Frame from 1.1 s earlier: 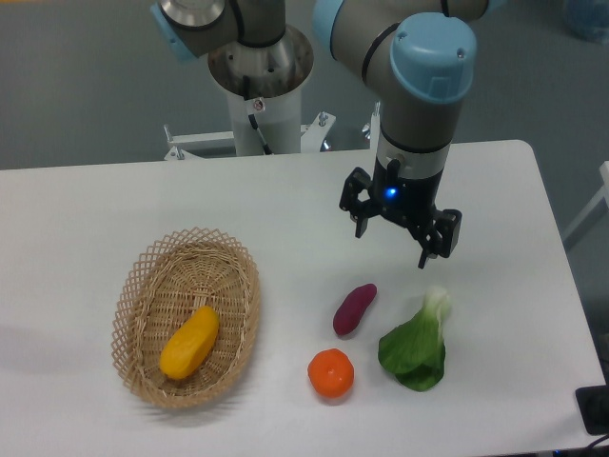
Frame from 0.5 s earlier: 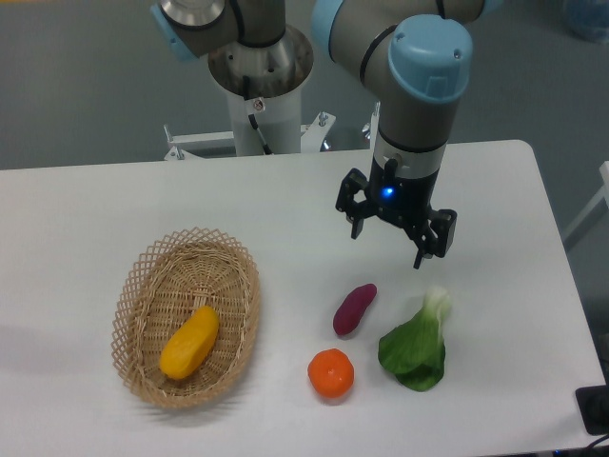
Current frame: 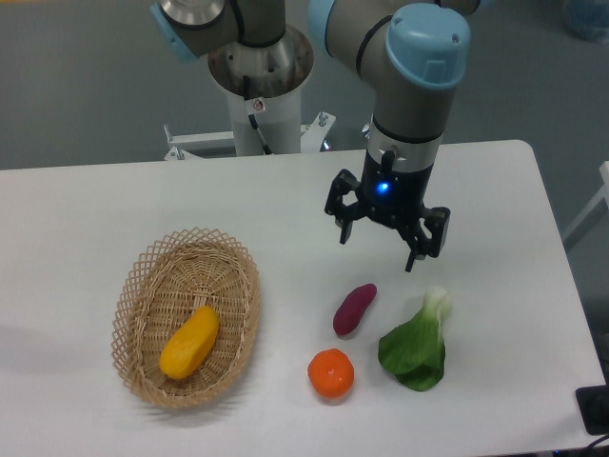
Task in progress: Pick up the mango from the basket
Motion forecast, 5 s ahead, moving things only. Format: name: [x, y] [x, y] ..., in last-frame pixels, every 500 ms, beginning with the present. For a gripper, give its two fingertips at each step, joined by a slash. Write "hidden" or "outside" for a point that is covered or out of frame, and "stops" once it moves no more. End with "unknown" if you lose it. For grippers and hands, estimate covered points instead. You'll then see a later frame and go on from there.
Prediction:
yellow mango: [189, 343] [189, 343] [189, 343] [189, 343] [189, 343] [189, 343] [189, 343] [189, 343] [188, 343] [188, 344] [211, 343]
gripper: [409, 265]/[349, 239] [388, 266]/[323, 248] [321, 287]/[262, 266] [227, 320]/[176, 292] [204, 344]/[156, 319] [210, 351]/[163, 327] [206, 353]/[161, 329] [205, 356]/[161, 334] [201, 355]/[169, 340] [196, 354]/[170, 342] [219, 354]/[191, 343]

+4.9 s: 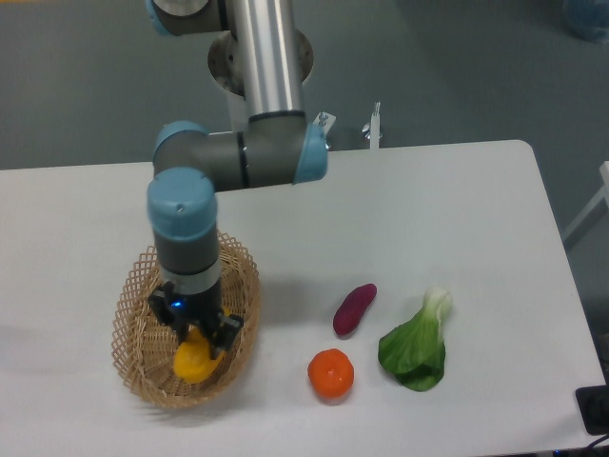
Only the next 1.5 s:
yellow mango: [202, 347] [289, 314] [352, 279] [414, 243]
gripper: [209, 354]/[181, 343] [302, 322]/[272, 309] [409, 255]/[380, 239] [458, 236]/[428, 219]

